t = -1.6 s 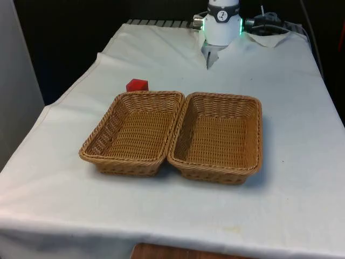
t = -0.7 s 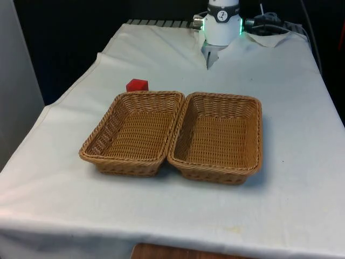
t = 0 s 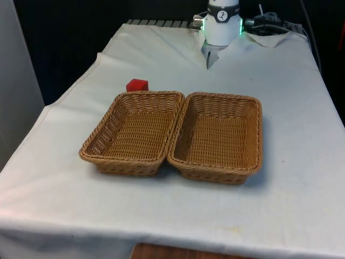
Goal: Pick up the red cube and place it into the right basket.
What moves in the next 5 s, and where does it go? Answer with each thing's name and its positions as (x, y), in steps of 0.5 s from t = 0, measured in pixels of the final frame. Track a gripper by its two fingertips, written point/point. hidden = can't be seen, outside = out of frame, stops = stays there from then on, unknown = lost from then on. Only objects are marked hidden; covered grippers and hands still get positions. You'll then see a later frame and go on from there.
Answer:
black two-finger gripper: outside outside outside (163, 28)/(198, 28) (152, 39)/(185, 39) (145, 48)/(177, 50) (139, 57)/(169, 61) (133, 65)/(162, 71) (127, 69)/(155, 76) (123, 74)/(151, 81) (125, 79)/(152, 85)

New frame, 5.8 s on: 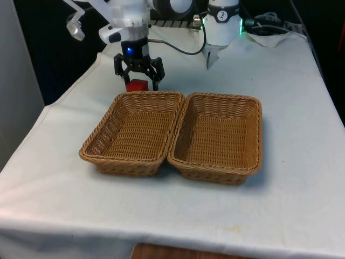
red cube: (137, 89) (137, 89) (139, 90) (135, 84) (132, 77) (128, 69) (124, 67) (120, 74) (119, 84) (121, 95) (122, 107)
black two-finger gripper: (128, 87)/(156, 92) (127, 86)/(154, 92) (133, 87)/(149, 91) (128, 80)/(144, 85) (123, 73)/(141, 77) (119, 65)/(137, 70) (115, 62)/(133, 67) (111, 70)/(130, 75) (109, 79)/(129, 85) (110, 90)/(131, 96) (112, 101)/(133, 107)

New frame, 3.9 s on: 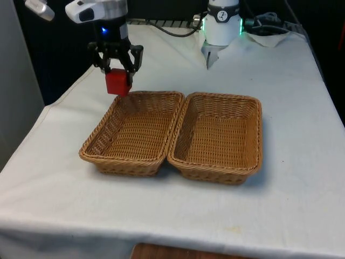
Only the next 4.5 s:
red cube: (119, 82) (120, 93) (122, 104) (123, 115) (123, 124) (123, 130) stops
black two-finger gripper: (109, 77)/(129, 83) (110, 88)/(131, 94) (111, 99)/(133, 105) (113, 110)/(135, 115) (111, 107)/(141, 111) (112, 103)/(149, 104) (130, 89)/(169, 90) (149, 76)/(189, 75) (166, 64)/(208, 62) (183, 53)/(226, 50)

